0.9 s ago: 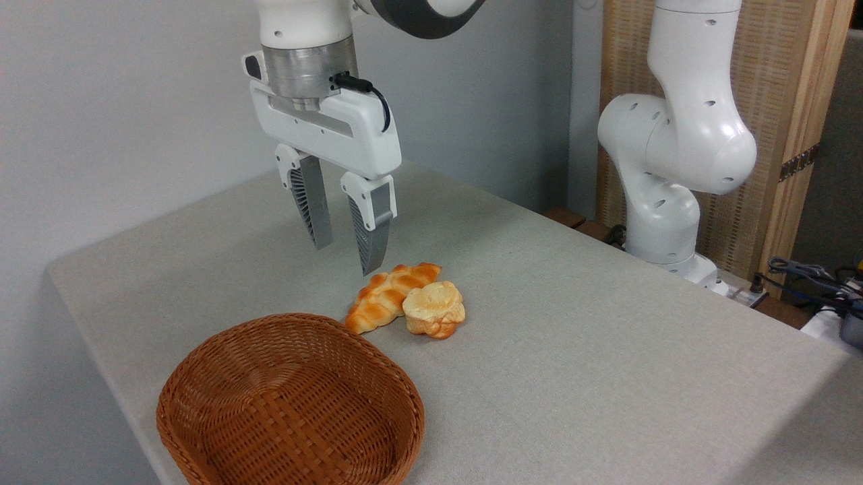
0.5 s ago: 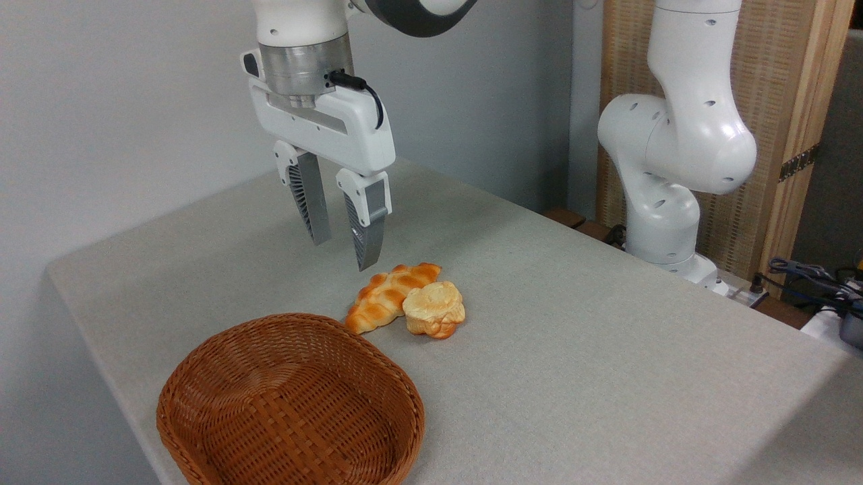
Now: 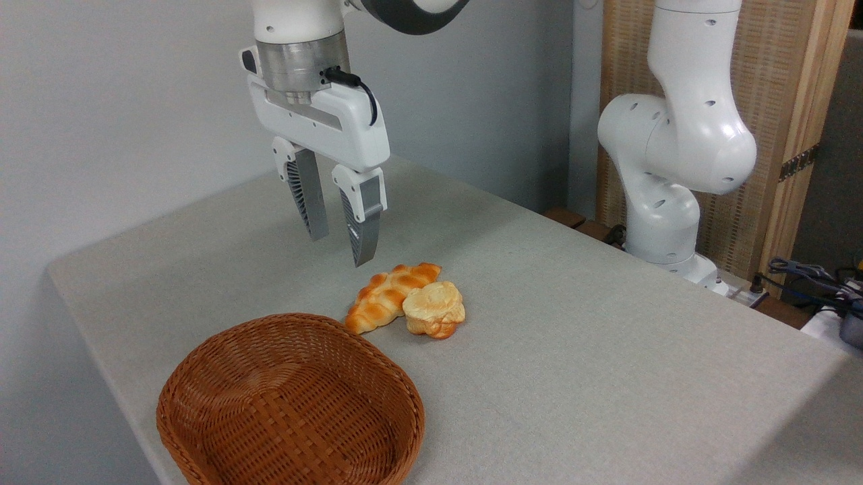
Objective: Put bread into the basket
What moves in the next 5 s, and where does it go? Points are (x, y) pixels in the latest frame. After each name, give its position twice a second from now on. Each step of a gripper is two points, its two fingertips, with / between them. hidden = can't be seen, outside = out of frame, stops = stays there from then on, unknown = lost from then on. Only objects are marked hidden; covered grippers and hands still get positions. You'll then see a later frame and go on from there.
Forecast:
robot gripper: (364, 263)/(318, 238) (365, 267)/(320, 241) (396, 289)/(352, 262) (409, 299)/(368, 271) (407, 296)/(369, 268) (407, 293)/(369, 265) (410, 292)/(372, 264) (409, 296)/(382, 263) (419, 310)/(411, 267) (427, 321)/(429, 275) (432, 325)/(434, 279)

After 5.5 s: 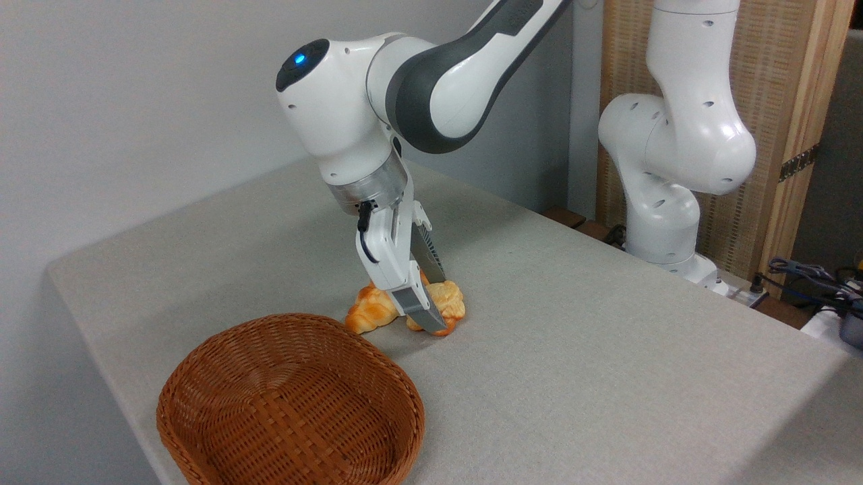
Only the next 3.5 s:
round bread roll: (434, 310) (434, 308) (426, 304) (389, 305) (335, 311) (305, 318) (312, 348) (318, 373)
robot gripper: (437, 330)/(438, 283) (437, 324)/(437, 285) (430, 316)/(430, 282) (395, 315)/(392, 284) (346, 320)/(336, 291) (319, 329)/(303, 298) (322, 337)/(302, 300) (322, 339)/(301, 299)

